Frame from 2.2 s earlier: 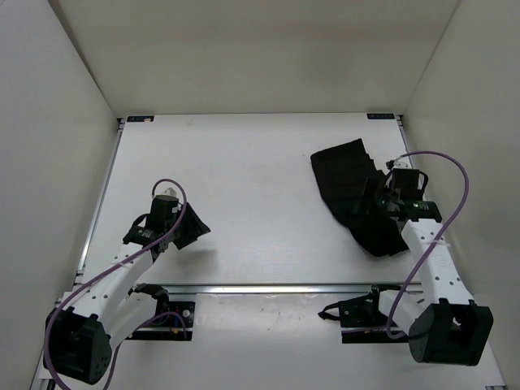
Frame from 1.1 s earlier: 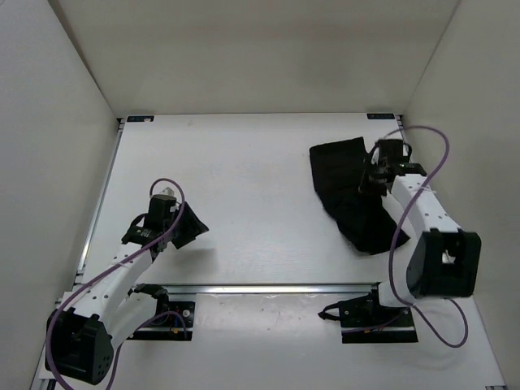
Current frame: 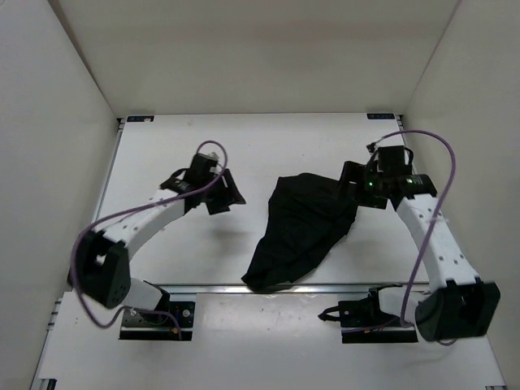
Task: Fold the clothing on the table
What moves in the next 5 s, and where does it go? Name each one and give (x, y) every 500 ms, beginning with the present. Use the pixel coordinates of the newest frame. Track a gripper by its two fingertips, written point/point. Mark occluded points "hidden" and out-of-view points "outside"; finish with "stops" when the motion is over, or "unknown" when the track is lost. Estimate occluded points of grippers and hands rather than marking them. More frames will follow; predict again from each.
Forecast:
black pleated skirt: (301, 228) (301, 227) (285, 204) (260, 196) (252, 223) (252, 224) (259, 212) (290, 206) (319, 227) (318, 227) (305, 231)
robot's left gripper: (229, 208)/(245, 201) (271, 228)/(278, 224) (254, 169)/(254, 169) (220, 221)/(227, 216) (222, 180)/(232, 172) (224, 186)/(236, 177) (226, 184)/(226, 184) (213, 155)/(213, 155) (264, 182)/(271, 178) (291, 177)/(310, 169) (287, 186)/(287, 186)
robot's right gripper: (333, 197)/(358, 202) (327, 202)/(330, 202) (312, 150)/(312, 150) (322, 227)/(328, 227) (306, 192)/(325, 193) (262, 173)/(282, 167) (273, 164)/(273, 164) (322, 155)/(322, 155) (334, 243)/(334, 243) (322, 242)/(322, 242) (320, 233)/(320, 233)

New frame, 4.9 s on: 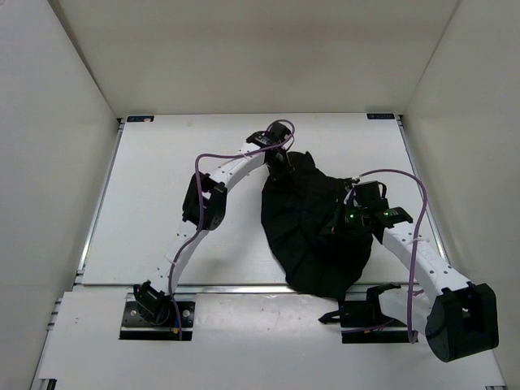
black pleated skirt: (315, 228) (281, 238) (275, 235) (275, 235) (275, 235) (275, 226) (277, 197) (280, 185) (276, 123) (268, 199) (268, 199)
robot's left gripper: (292, 182)/(292, 182) (232, 215)/(232, 215) (234, 193)/(246, 186) (278, 174)/(294, 172) (271, 193)/(288, 193) (279, 194)/(280, 194) (238, 154)/(240, 153) (235, 161)/(237, 161) (222, 105)/(224, 104) (213, 249)/(224, 243) (224, 245)/(236, 239)
robot's right gripper: (320, 233)/(320, 233) (322, 233)/(322, 233) (323, 236)/(323, 236) (320, 233)/(320, 233) (318, 232)/(318, 232) (321, 227)/(321, 227) (347, 177)/(347, 177) (334, 159)/(334, 159) (334, 103)/(334, 103) (326, 213)/(344, 221) (316, 224)/(335, 229)

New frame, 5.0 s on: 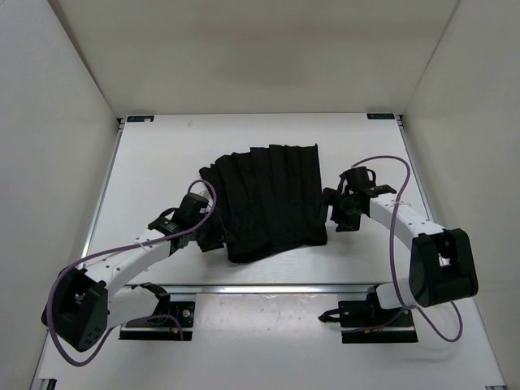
black pleated skirt: (268, 199) (271, 191) (277, 167) (270, 209) (278, 154) (267, 157) (271, 203) (273, 212) (283, 189) (285, 185) (286, 185)
robot's left gripper: (224, 245)/(236, 239) (229, 245)/(229, 245) (226, 179)/(226, 179) (217, 264)/(217, 264) (237, 136)/(237, 136) (221, 232)/(221, 232) (219, 245)/(219, 245) (218, 239)/(218, 239) (221, 173)/(225, 162) (213, 197)/(220, 184) (229, 206)/(229, 206)
robot's right gripper: (316, 224)/(335, 229) (319, 236)/(319, 236) (332, 177)/(332, 177) (328, 258)/(328, 258) (319, 128)/(319, 128) (329, 219)/(329, 219) (334, 247)/(334, 247) (338, 240)/(338, 240) (327, 163)/(344, 171) (340, 184)/(354, 197) (336, 194)/(337, 196)

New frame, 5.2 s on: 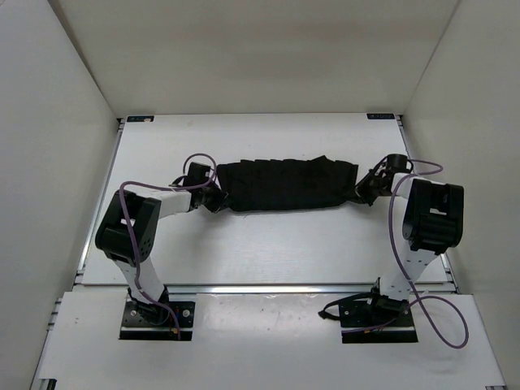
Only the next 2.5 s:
black pleated skirt: (287, 184) (284, 187) (274, 189) (272, 190) (276, 188) (282, 187)
robot's left gripper: (234, 203)/(234, 203) (252, 210)/(252, 210) (249, 210)/(249, 210) (243, 211)/(244, 210) (233, 216)/(239, 209) (215, 220)/(222, 212)
robot's right gripper: (344, 196)/(344, 196) (310, 179)/(310, 179) (252, 195)/(252, 195) (250, 211)/(250, 210) (243, 208)/(266, 199) (269, 187)/(295, 184)

